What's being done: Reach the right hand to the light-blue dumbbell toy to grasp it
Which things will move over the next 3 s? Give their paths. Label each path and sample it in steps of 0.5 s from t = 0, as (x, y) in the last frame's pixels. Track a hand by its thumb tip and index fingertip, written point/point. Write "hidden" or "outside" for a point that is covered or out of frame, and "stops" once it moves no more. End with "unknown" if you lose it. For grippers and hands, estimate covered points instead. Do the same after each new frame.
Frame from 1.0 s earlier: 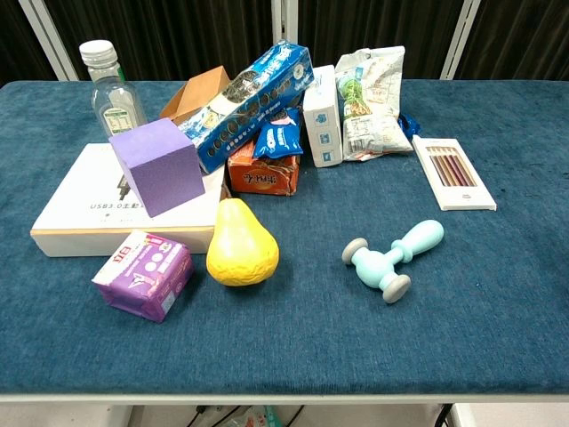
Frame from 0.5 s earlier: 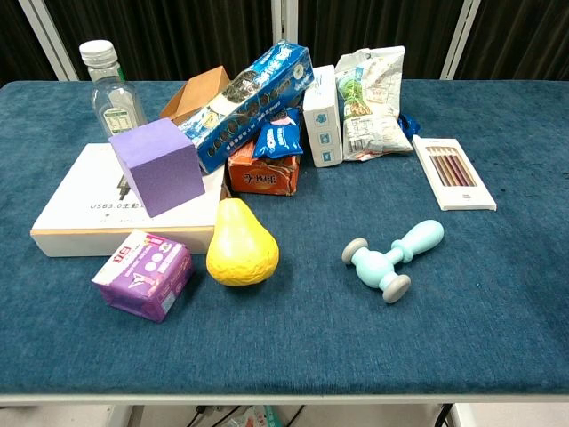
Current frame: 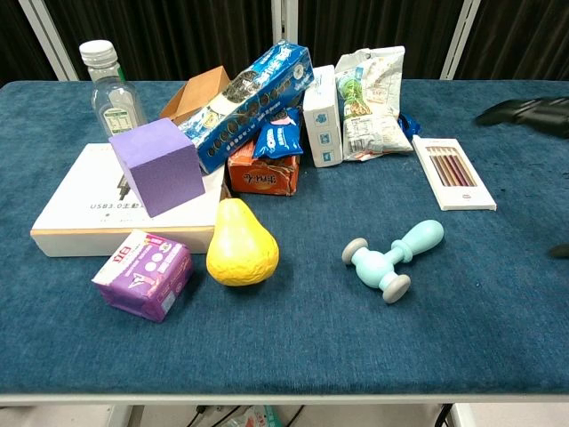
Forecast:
light-blue dumbbell toy: (393, 258) (393, 258) (393, 258) (393, 258) (394, 258) (398, 240) (405, 176)
right robot hand: (550, 253)/(477, 121) (450, 297)/(369, 184) (419, 305)/(340, 197) (402, 310)/(330, 217) (395, 308)/(341, 236) (394, 287)/(354, 225) (397, 224)/(360, 157)

